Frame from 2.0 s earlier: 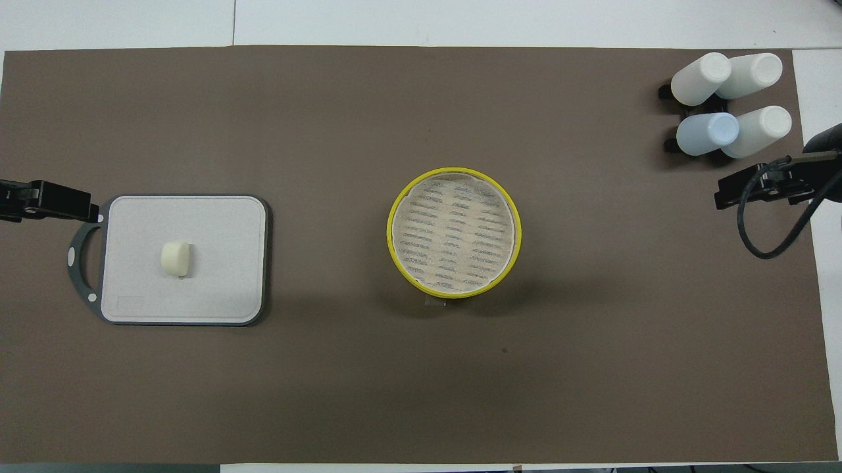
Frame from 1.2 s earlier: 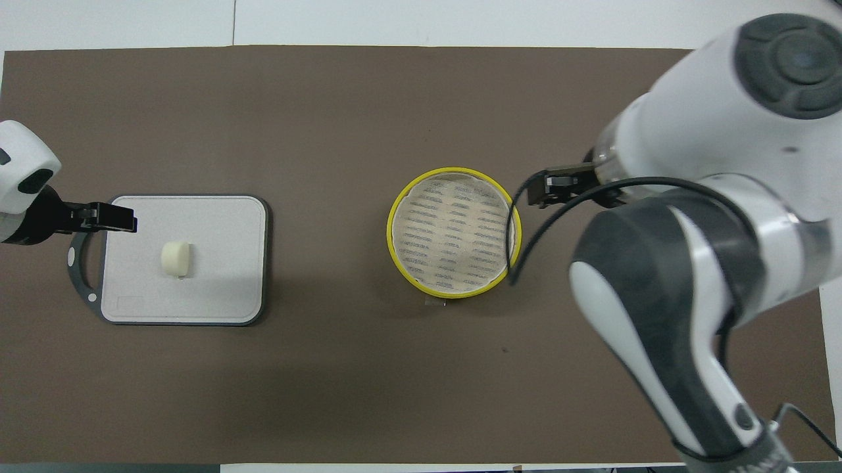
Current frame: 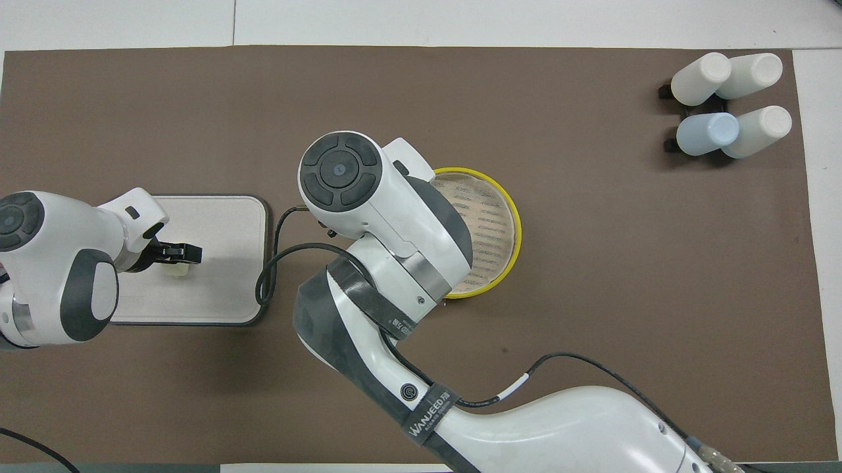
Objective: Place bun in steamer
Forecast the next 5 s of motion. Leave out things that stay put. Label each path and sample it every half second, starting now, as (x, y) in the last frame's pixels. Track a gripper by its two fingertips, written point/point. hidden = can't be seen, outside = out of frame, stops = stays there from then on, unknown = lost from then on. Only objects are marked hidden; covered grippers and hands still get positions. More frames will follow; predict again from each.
small white bun: (176, 259) (175, 257) (160, 240) (205, 229) (257, 217) (318, 218) (421, 233) hidden hidden (450, 244) (450, 244)
yellow-rimmed woven steamer lid: (454, 233) (454, 233) (454, 233) (455, 234) (475, 208) hidden (752, 134) (751, 134) (749, 135) (738, 127) hidden
robot's left gripper: (192, 256)/(149, 255) (181, 258)/(166, 258) (167, 234)/(151, 235) (213, 222)/(196, 225) (269, 207)/(252, 212) (314, 204)/(297, 211) (427, 225)/(411, 232) (461, 239)/(446, 245) (461, 238)/(434, 250) (390, 185)/(340, 214) (153, 179)/(81, 205)
robot's right gripper: (406, 225)/(353, 223) (409, 232)/(360, 229) (404, 233)/(367, 230) (392, 231)/(388, 231) (399, 212)/(395, 211) (553, 149)/(548, 149) (700, 136)/(695, 137) (696, 139)/(691, 140) (694, 139)/(689, 140) (683, 133)/(678, 133) (561, 150)/(556, 150)

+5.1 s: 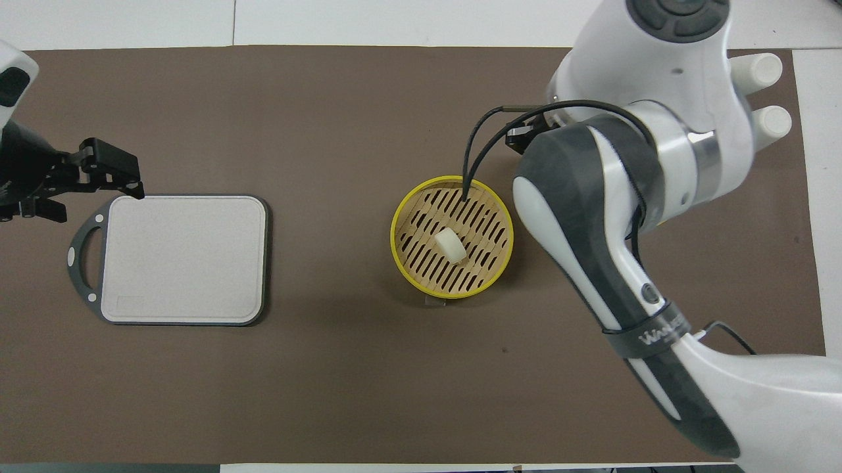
yellow-rimmed woven steamer lid: hidden (488, 221) (473, 219) (461, 221) (455, 226) (455, 229) stops
robot's left gripper: (136, 190)/(63, 212) (79, 230)/(5, 240) (87, 238)/(15, 245) (90, 232)/(18, 239) stops
robot's right gripper: (541, 157)/(536, 156) (432, 201)/(427, 200) (412, 197)/(407, 196) (397, 203)/(393, 202) (395, 210)/(391, 209) (396, 214)/(392, 213) (394, 221)/(390, 219) (407, 219)/(386, 214) (520, 170)/(462, 164) (689, 162)/(623, 167) (751, 204)/(684, 210)

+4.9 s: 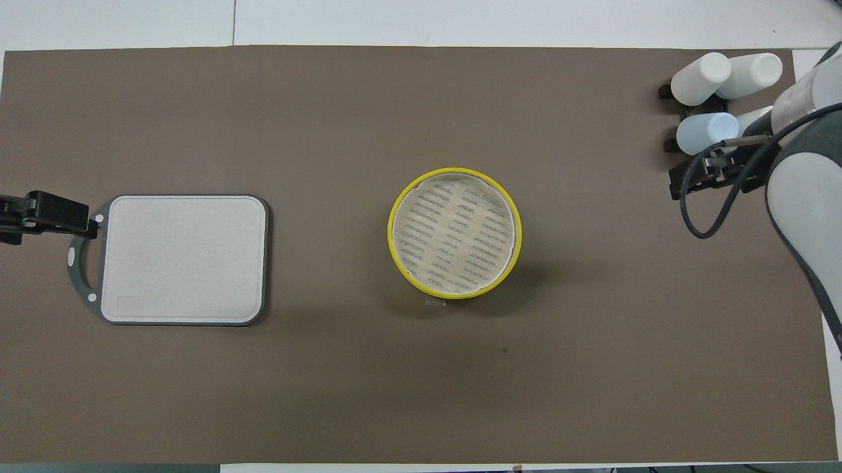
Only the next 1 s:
robot's right gripper: (749, 200)/(683, 206) (780, 204)/(713, 206) (786, 205)/(718, 206)

